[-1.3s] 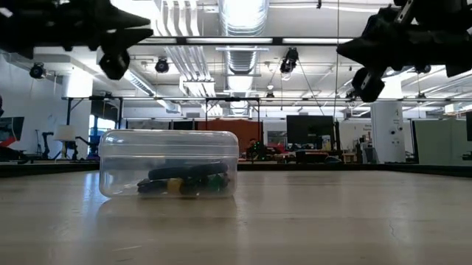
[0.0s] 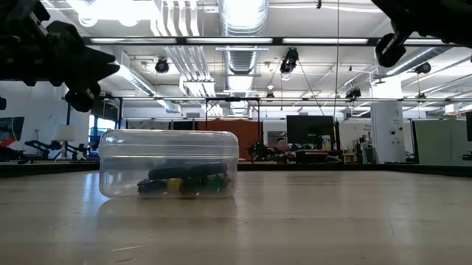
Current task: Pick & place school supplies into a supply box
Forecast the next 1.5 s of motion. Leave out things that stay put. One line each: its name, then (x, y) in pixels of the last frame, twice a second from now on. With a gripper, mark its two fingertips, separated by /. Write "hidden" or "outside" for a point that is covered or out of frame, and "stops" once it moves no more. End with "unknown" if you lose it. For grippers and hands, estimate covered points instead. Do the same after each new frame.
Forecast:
robot's left gripper: (120, 75)/(117, 69) (120, 81)/(118, 75) (120, 103)/(118, 97) (117, 125)/(115, 121)
robot's right gripper: outside (377, 52)/(376, 53) (384, 57)/(383, 58) (383, 58)/(383, 58)

